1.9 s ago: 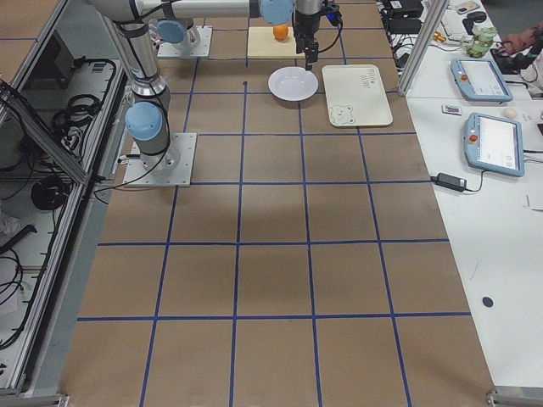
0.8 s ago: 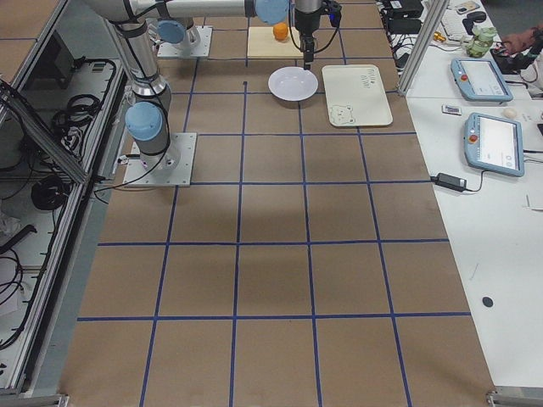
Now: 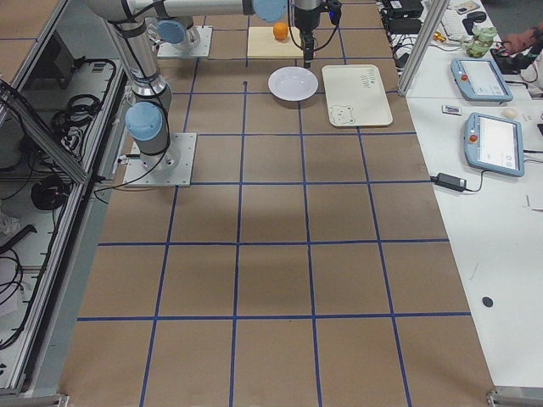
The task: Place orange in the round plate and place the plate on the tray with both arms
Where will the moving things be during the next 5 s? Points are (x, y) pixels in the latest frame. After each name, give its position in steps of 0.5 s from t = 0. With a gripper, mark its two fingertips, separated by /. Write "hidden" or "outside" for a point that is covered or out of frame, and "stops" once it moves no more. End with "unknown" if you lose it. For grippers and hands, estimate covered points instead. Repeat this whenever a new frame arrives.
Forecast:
orange: (280, 31) (280, 31) (280, 31) (280, 31) (280, 31) (283, 31) (286, 33) (289, 45) (289, 61) (289, 77) (289, 80)
robot's left gripper: outside outside outside/(281, 11) (291, 17)/(283, 27) (289, 24)/(279, 33) (283, 29)/(275, 36) (291, 28)/(285, 36) (292, 41)/(291, 50) (286, 60)/(288, 69) (287, 73)/(290, 81) (290, 71)/(294, 81)

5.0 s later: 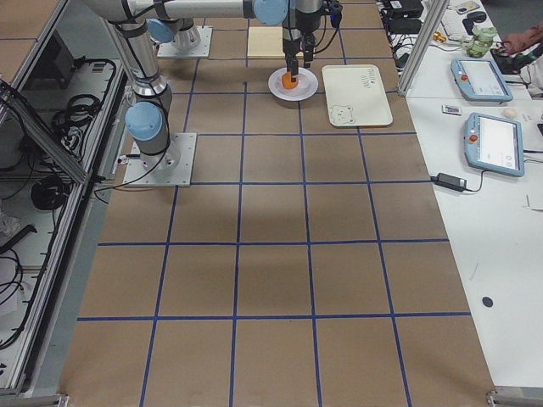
orange: (289, 81) (289, 81) (289, 81) hidden hidden hidden hidden hidden hidden hidden (316, 70)
white round plate: (293, 83) (293, 83) (293, 83) (293, 83) (293, 83) (293, 83) (293, 83) (293, 83) (295, 82) (303, 79) (310, 77)
robot's left gripper: (290, 71)/(294, 80) (295, 48)/(298, 57) (285, 15)/(285, 24) outside/(279, 4) outside/(285, 0) outside outside outside outside/(291, 0) stops
robot's right gripper: (306, 49)/(307, 67) (307, 54)/(308, 73) (304, 68)/(302, 89) (297, 82)/(295, 102) (295, 82)/(292, 101) (293, 84)/(290, 103) (292, 86)/(289, 103) (292, 87)/(289, 103) (291, 94)/(291, 98) (294, 94)/(294, 95) (306, 86)/(305, 87)

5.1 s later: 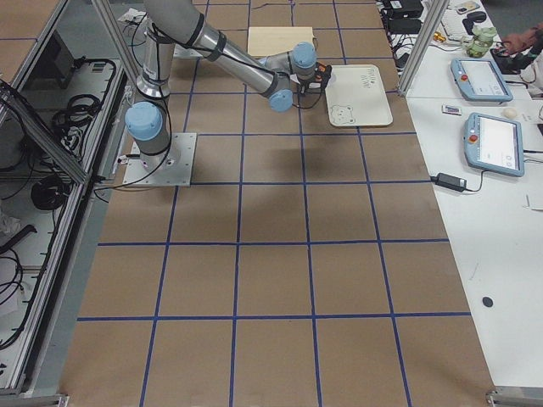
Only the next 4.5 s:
orange: (316, 70) (340, 72) (365, 73) (367, 78) (363, 82) (360, 84) stops
white round plate: (312, 76) (336, 78) (359, 80) (362, 85) (360, 88) stops
robot's right gripper: (308, 85)/(308, 86) (331, 76)/(330, 77) (357, 86)/(357, 87) (359, 96)/(358, 97) (355, 98)/(353, 101) (362, 100)/(357, 116) (347, 91)/(346, 107) (309, 56)/(309, 74) (296, 50)/(297, 67) (295, 54)/(296, 70)

